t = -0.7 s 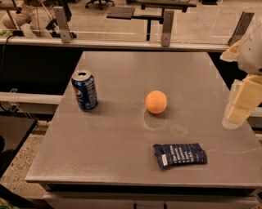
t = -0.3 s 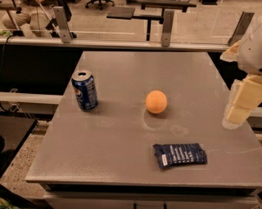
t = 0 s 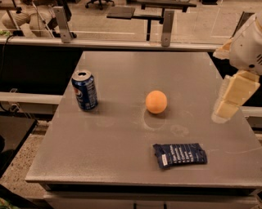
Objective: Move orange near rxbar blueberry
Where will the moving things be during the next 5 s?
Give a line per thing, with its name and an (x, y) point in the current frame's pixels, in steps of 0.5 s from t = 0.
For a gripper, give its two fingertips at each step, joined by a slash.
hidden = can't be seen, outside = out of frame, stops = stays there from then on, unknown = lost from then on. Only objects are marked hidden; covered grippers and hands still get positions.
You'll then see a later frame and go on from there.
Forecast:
orange: (156, 102) (156, 102) (156, 102) (156, 102) (156, 102) (157, 102) (159, 102) (161, 102) (166, 105) (171, 114) (170, 122)
robot gripper: (218, 119)/(215, 55) (196, 116)/(197, 57) (179, 115)/(183, 62) (167, 116)/(172, 68) (160, 119)/(165, 73) (156, 120)/(160, 78) (157, 116)/(158, 83) (158, 112)/(157, 89) (163, 116)/(160, 95) (168, 127)/(165, 103) (166, 136)/(164, 111)

